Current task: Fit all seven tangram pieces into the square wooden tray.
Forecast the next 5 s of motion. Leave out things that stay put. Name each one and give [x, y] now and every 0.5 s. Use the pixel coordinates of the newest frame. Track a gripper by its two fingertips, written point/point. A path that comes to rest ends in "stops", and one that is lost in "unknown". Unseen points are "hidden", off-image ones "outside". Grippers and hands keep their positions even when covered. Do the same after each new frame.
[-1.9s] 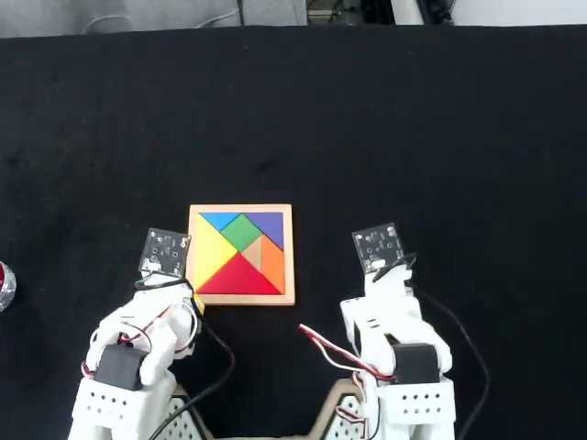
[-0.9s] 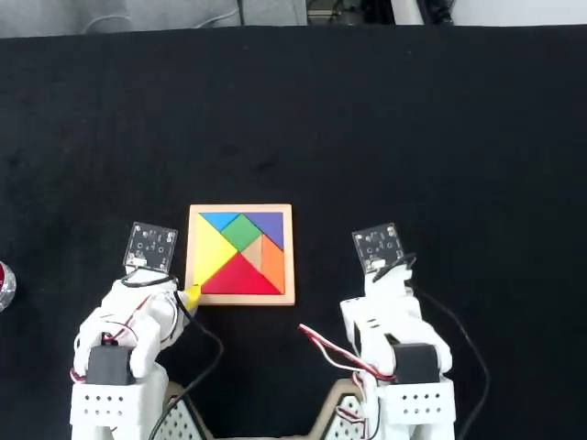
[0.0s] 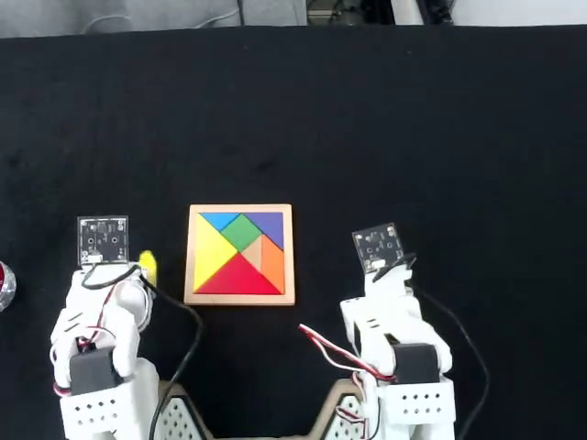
wooden tray with tangram pieces: [240, 254] [240, 254] [240, 254] [246, 251] [250, 250] [250, 249] [251, 250] stops
left gripper: [147, 253]/[119, 264] [139, 258]/[125, 262] [172, 275]/[158, 274] [193, 278]/[182, 276] [186, 263]/[174, 263] [183, 251]/[172, 250] [193, 246]/[182, 244] [198, 242]/[187, 240] [186, 235]/[174, 234] [161, 212]/[142, 218] [155, 217]/[133, 224]

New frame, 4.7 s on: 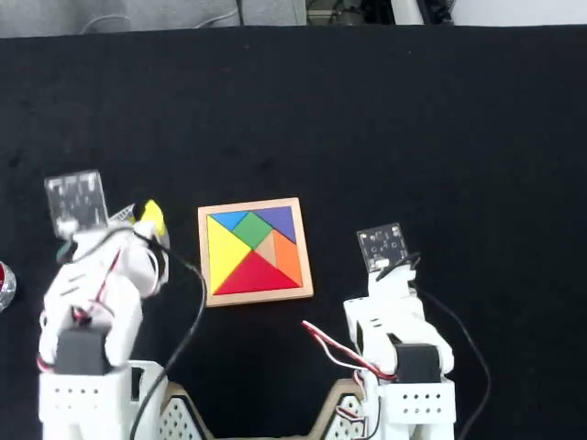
left gripper: [151, 202]/[128, 210] [157, 227]/[136, 234] [163, 253]/[144, 258] [166, 270]/[148, 274] [169, 283]/[150, 284] [171, 292]/[152, 291] stops

